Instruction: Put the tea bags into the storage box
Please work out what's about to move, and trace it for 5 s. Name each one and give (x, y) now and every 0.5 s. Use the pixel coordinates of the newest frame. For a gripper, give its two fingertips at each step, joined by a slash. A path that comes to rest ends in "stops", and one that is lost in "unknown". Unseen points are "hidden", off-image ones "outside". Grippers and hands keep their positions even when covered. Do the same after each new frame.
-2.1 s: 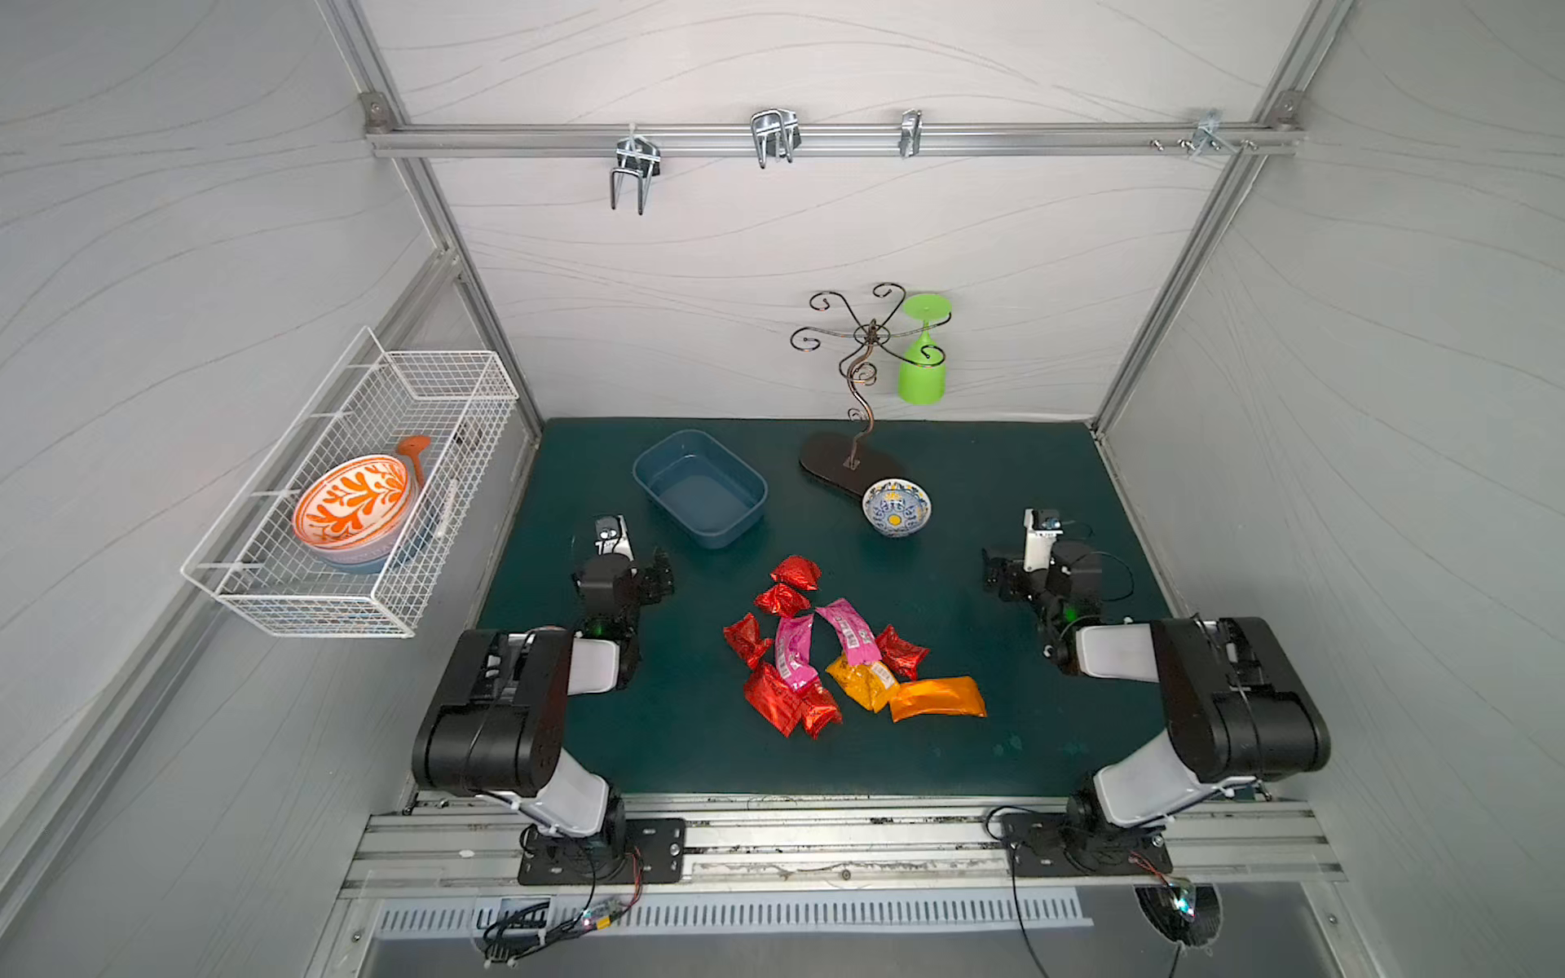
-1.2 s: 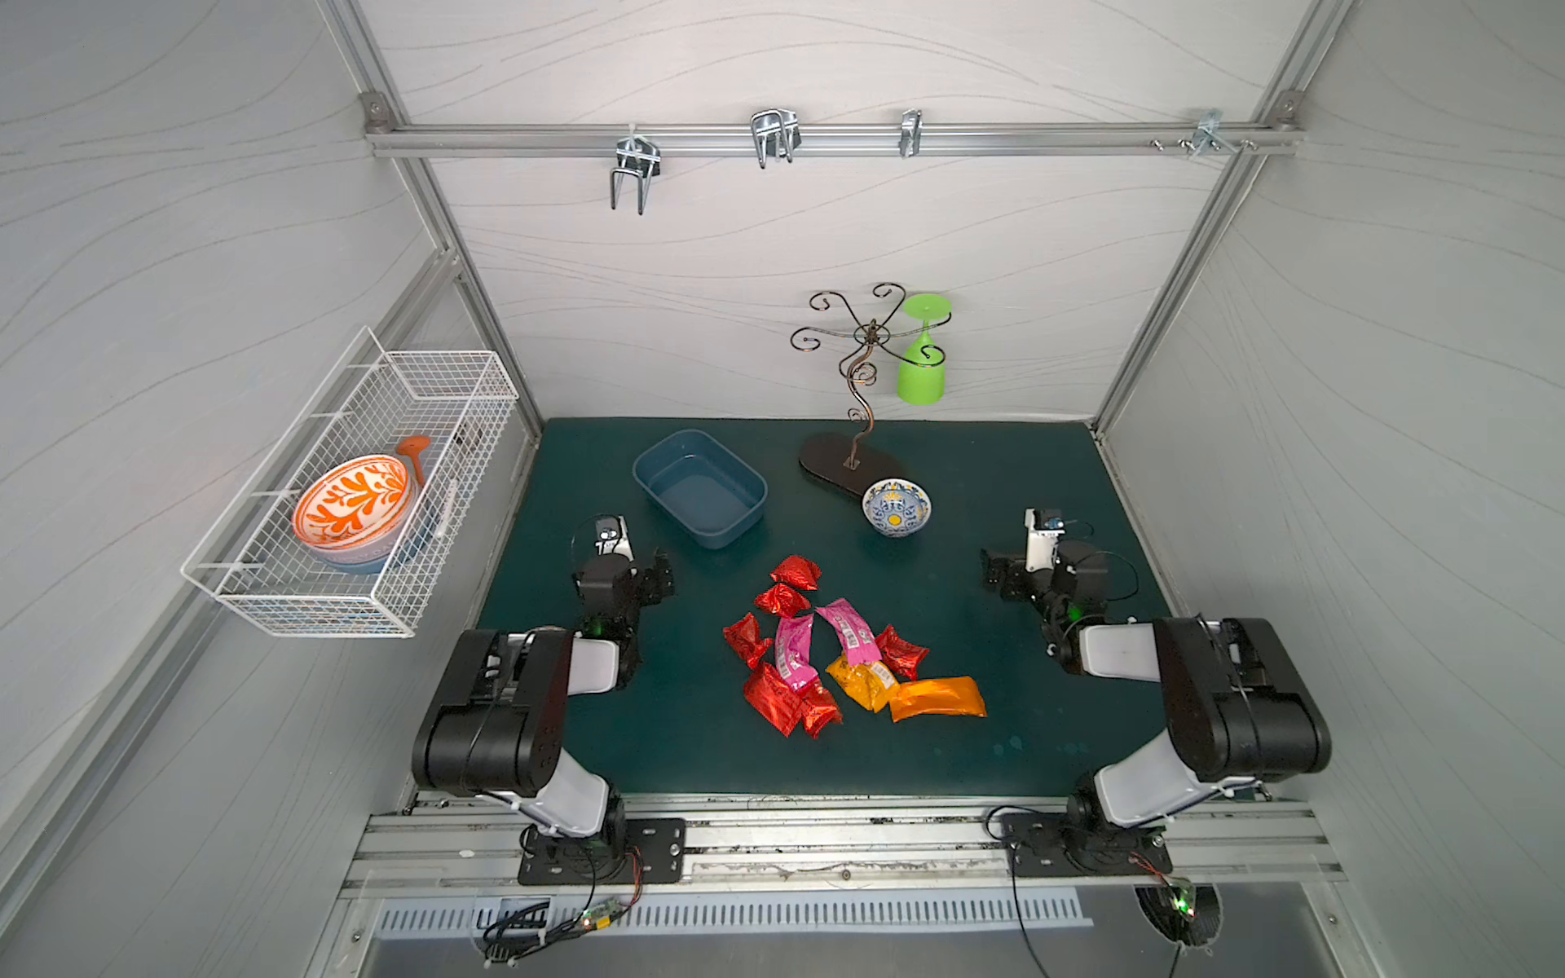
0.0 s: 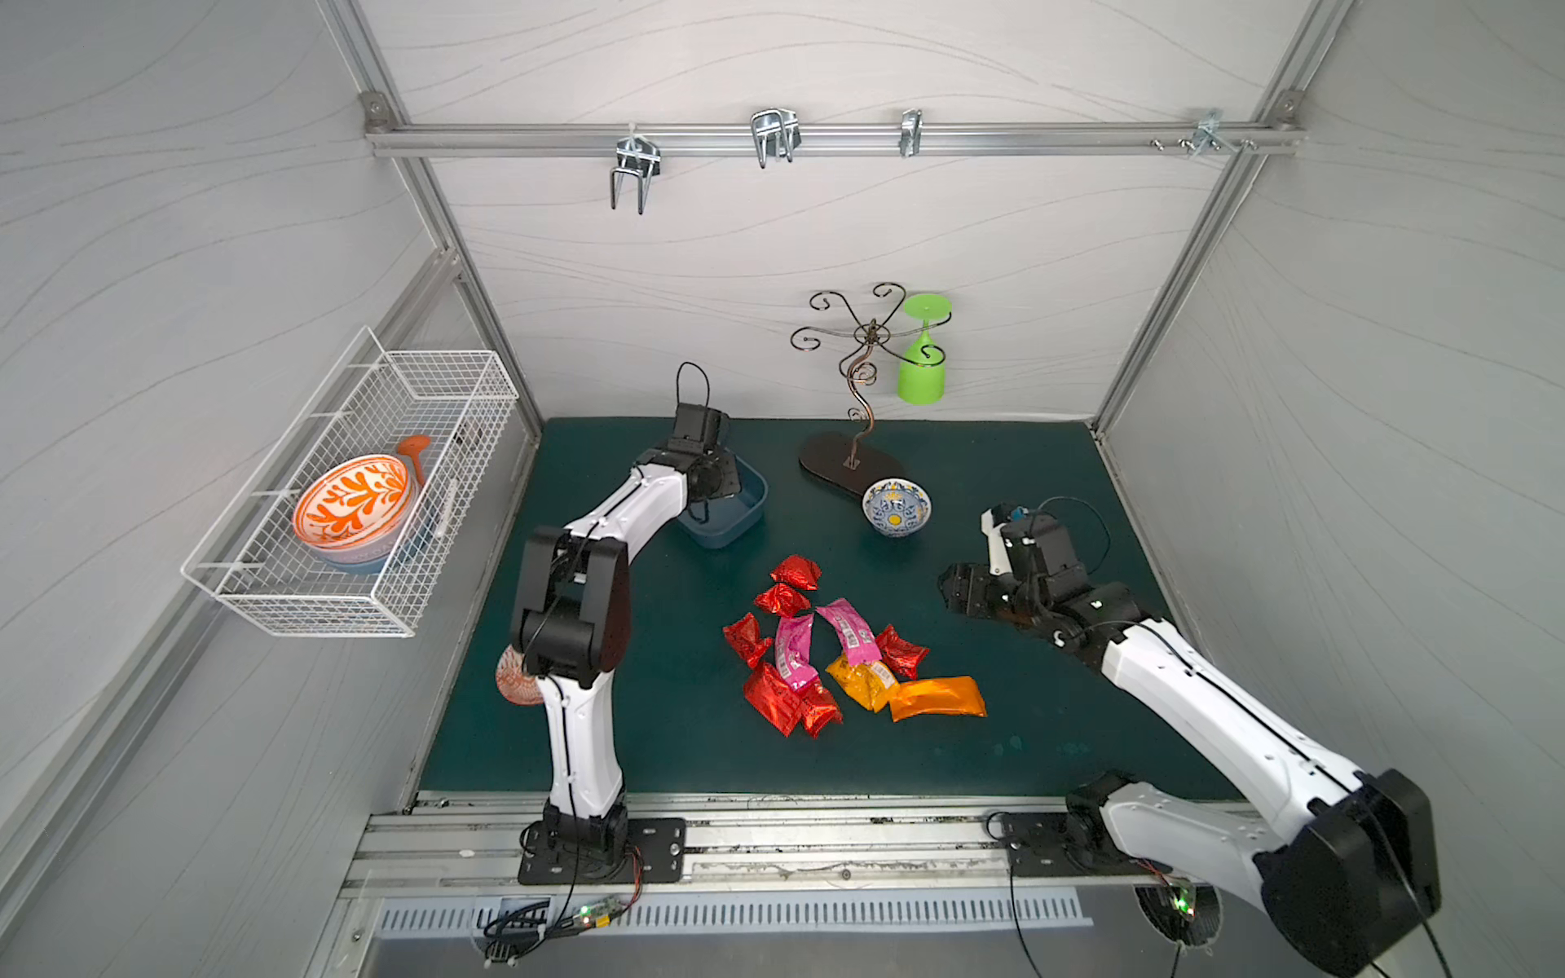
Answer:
blue storage box: (699, 487) (721, 502) (754, 529) stops
pink tea bag: (849, 631) (849, 631) (849, 633) (849, 636) (854, 629) (862, 608) (808, 557) (761, 534) (763, 555) stops
small red tea bag: (795, 575) (803, 578) (817, 586) (822, 589) (823, 589) (829, 589) (842, 601) stops
left gripper: (729, 501)/(726, 484) (762, 534)/(758, 519) (783, 547)/(780, 528) (759, 539)/(750, 511) (723, 567)/(709, 535) (717, 565)/(702, 535) (707, 579)/(689, 551) (689, 602)/(670, 575) (688, 606)/(668, 579) (695, 594)/(675, 567) (699, 592)/(677, 562)
right gripper: (944, 601)/(946, 575) (903, 628)/(908, 602) (863, 644)/(871, 621) (844, 645)/(853, 625) (850, 636)/(859, 622) (860, 613)/(867, 604) (813, 567)/(819, 557) (765, 544)/(773, 534) (758, 563)/(776, 547) (792, 573)/(798, 546) (823, 613)/(842, 597)

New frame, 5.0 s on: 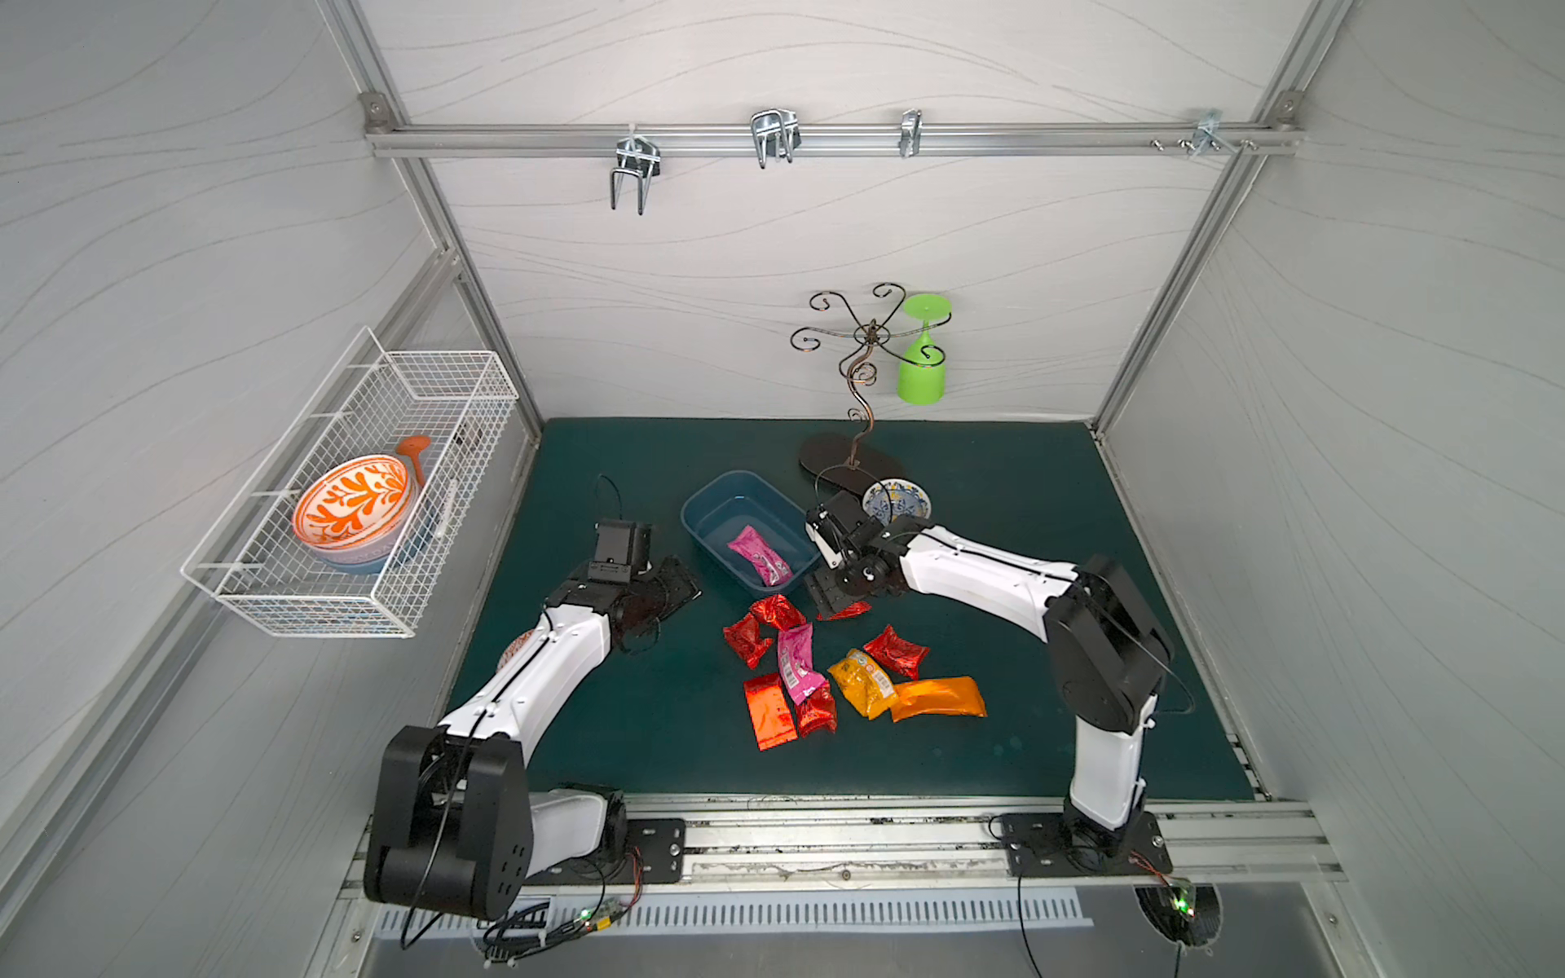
small red tea bag: (844, 601) (848, 606) (864, 595) (807, 539) (775, 547) (792, 557) hidden hidden (797, 553) (797, 553) hidden
right gripper: (822, 614)/(841, 597) (838, 609)/(848, 601) (857, 595)/(867, 588) (805, 534)/(812, 527) (772, 543)/(781, 535) (765, 560)/(787, 553) (768, 600)/(791, 593) (785, 662)/(809, 654) (793, 674)/(811, 665) (801, 672)/(812, 665) (806, 648)/(814, 640)

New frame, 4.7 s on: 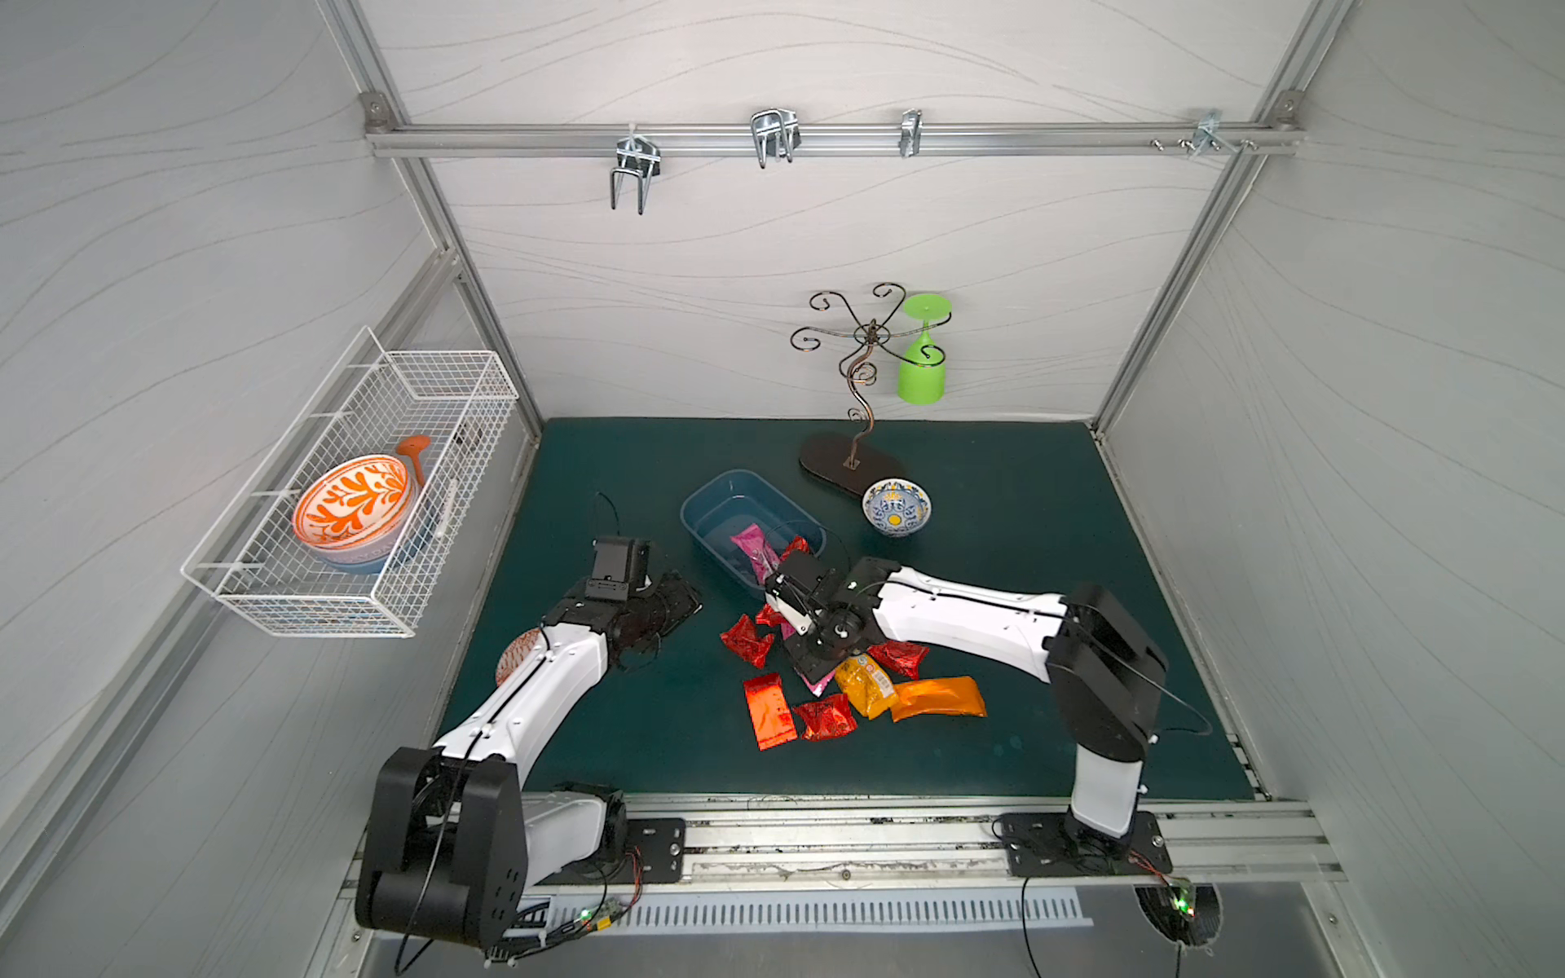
pink tea bag: (802, 655) (800, 611) (767, 544) stops
small red tea bag: (775, 616) (775, 621) (777, 621) (778, 621) (778, 621) (776, 621) (775, 619) (774, 617) (790, 636) (785, 597) (780, 518)
right gripper: (805, 672)/(814, 665) (807, 626)/(814, 619) (774, 565)/(784, 557) (769, 567)/(787, 563) (786, 595)/(808, 594) (787, 621)/(809, 621) (778, 622)/(797, 624) (779, 622)/(793, 624) (800, 633)/(809, 636) (797, 599)/(807, 601) (792, 518)/(800, 523)

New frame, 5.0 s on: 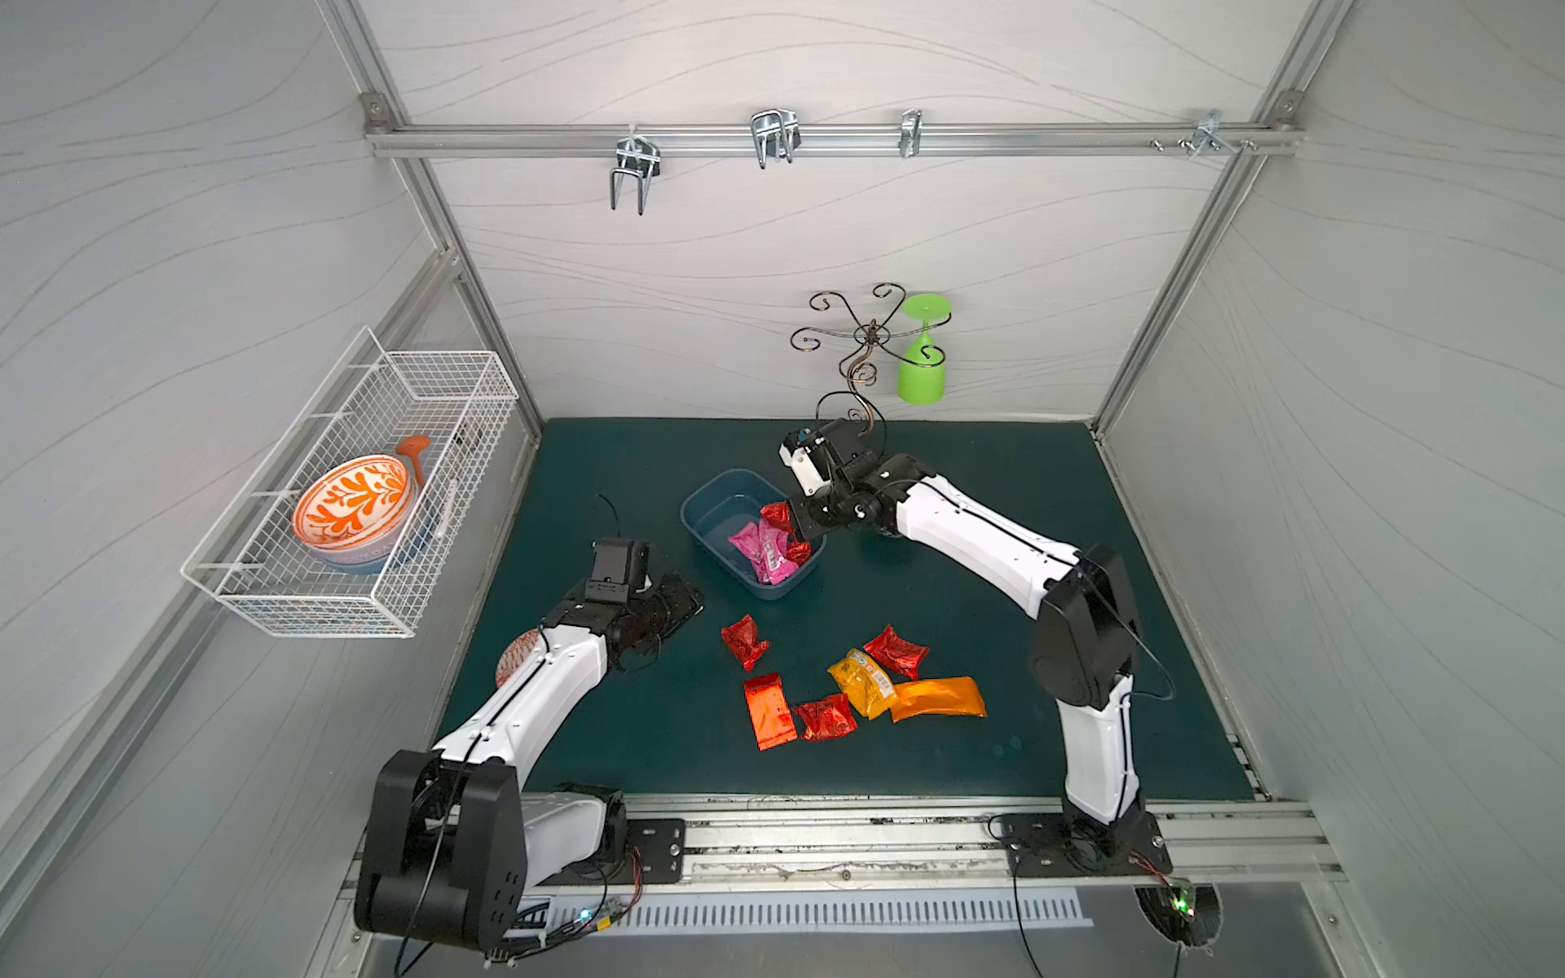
small red tea bag: (743, 643) (743, 643) (743, 643) (743, 643) hidden hidden (736, 636) (729, 594) (722, 552) (717, 531) (714, 528)
left gripper: (702, 604)/(682, 577) (702, 605)/(682, 580) (698, 608)/(678, 583) (688, 612)/(668, 586) (685, 614)/(665, 587) (685, 614)/(665, 587) (685, 614)/(665, 587) (701, 623)/(681, 594) (716, 632)/(697, 601) (727, 654)/(711, 622) (740, 687)/(732, 658)
right gripper: (792, 518)/(800, 523) (780, 529)/(795, 534) (763, 563)/(784, 570) (737, 630)/(763, 645) (725, 651)/(752, 668) (729, 655)/(748, 667) (731, 650)/(746, 660) (726, 605)/(742, 616) (721, 559)/(738, 571) (739, 536)/(756, 551) (787, 546)/(803, 567)

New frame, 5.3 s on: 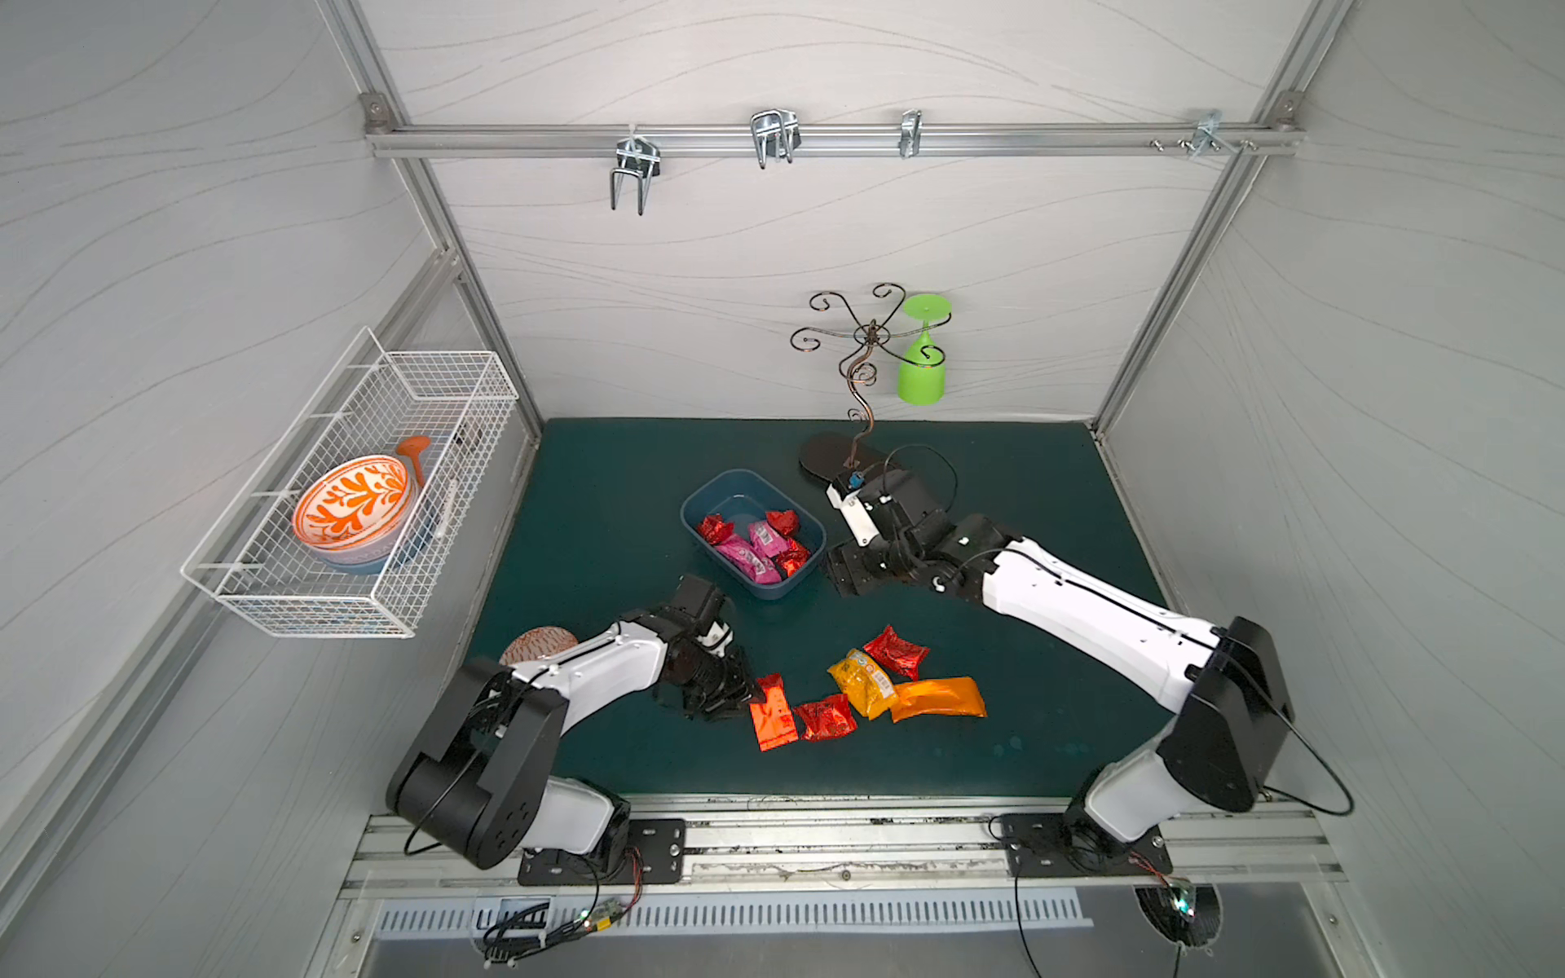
long red-orange tea bag: (770, 711) (782, 702) (773, 672) (748, 557) (743, 513) stops
small red tea bag: (895, 653) (895, 653) (895, 653) (895, 653) (895, 653) (895, 653) (895, 653) (895, 653) (895, 653) (889, 622) (838, 556)
left gripper: (756, 704)/(756, 680) (765, 692)/(765, 682) (756, 665)/(756, 655) (731, 555)/(729, 545) (731, 511)/(726, 501) (717, 524)/(709, 498) (713, 546)/(701, 518) (731, 585)/(715, 558) (729, 592)/(712, 563) (724, 601)/(707, 572) (715, 621)/(698, 594)
right gripper: (829, 570)/(844, 592) (858, 560)/(871, 587) (863, 565)/(875, 592) (880, 592)/(893, 616) (883, 609)/(897, 636) (878, 641)/(896, 666) (907, 641)/(920, 669) (915, 641)/(931, 662) (912, 645)/(923, 653) (909, 620)/(916, 627) (859, 554)/(866, 561)

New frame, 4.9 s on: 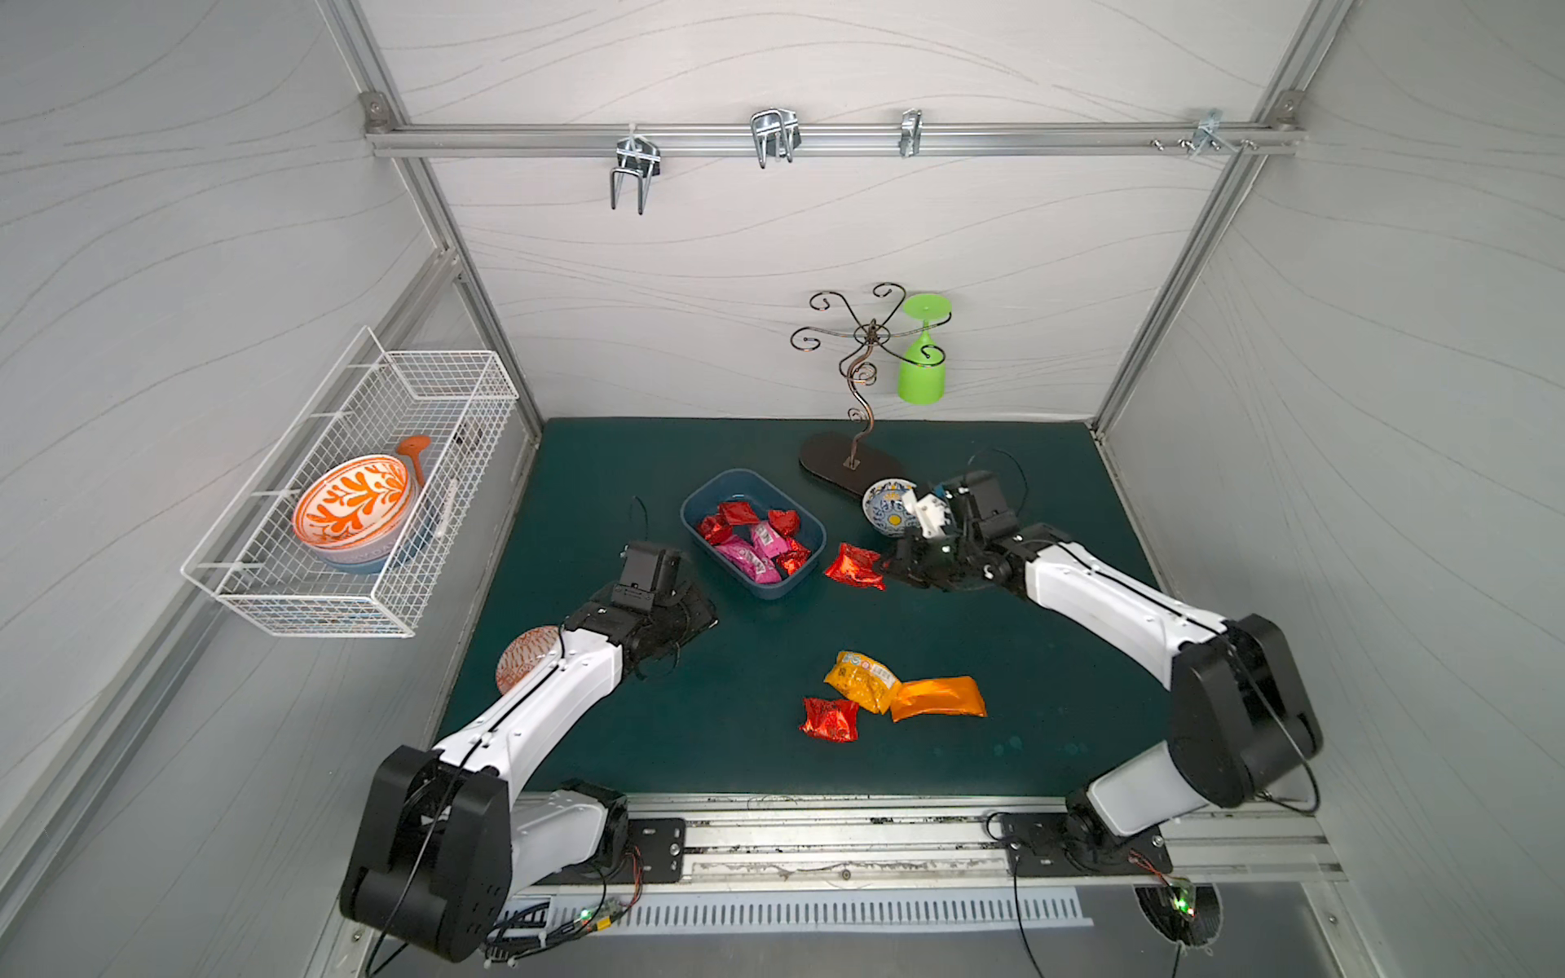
small red tea bag: (856, 567) (765, 513) (745, 503) (743, 509) (743, 509) (743, 509) (743, 509) (743, 509) (743, 509) (743, 509) hidden
yellow tea bag: (861, 682) (861, 682) (861, 682) (861, 682) (861, 682) (861, 682) (863, 680) (860, 665) (834, 622) (767, 543) (734, 523)
right gripper: (878, 565)/(885, 572) (785, 509)/(790, 516) (770, 500)/(779, 511) (800, 521)/(813, 544) (851, 609)/(871, 626) (851, 644)/(874, 657) (856, 660)/(874, 669) (860, 648)/(870, 655) (839, 605)/(849, 612) (774, 526)/(784, 534) (739, 509)/(751, 518)

